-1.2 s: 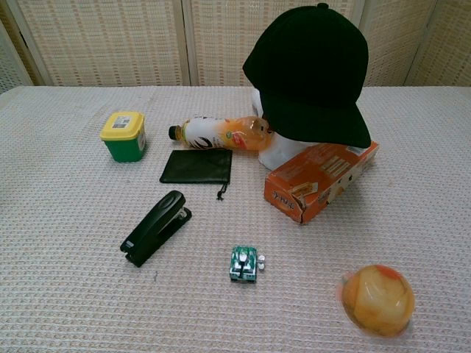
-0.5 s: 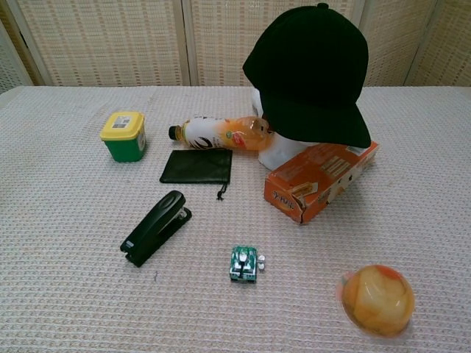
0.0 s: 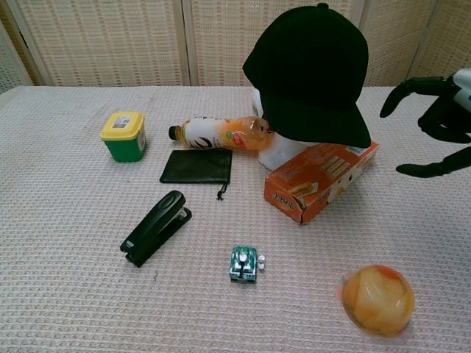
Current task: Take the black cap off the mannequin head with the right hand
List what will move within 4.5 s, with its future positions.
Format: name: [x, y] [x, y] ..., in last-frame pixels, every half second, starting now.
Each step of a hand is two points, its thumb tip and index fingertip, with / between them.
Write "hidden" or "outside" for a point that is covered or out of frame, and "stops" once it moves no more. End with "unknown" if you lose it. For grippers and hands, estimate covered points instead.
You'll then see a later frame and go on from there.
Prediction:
black baseball cap: [309, 75] [309, 75] [307, 68] [320, 42] [336, 26] [383, 31] [424, 72] [429, 121] [422, 138] [421, 140]
right robot hand: [397, 169]/[382, 116] [349, 157]/[336, 111] [356, 123]/[346, 104] [379, 64]/[371, 46] [392, 6]/[384, 0] outside outside outside [462, 152]/[446, 105] outside

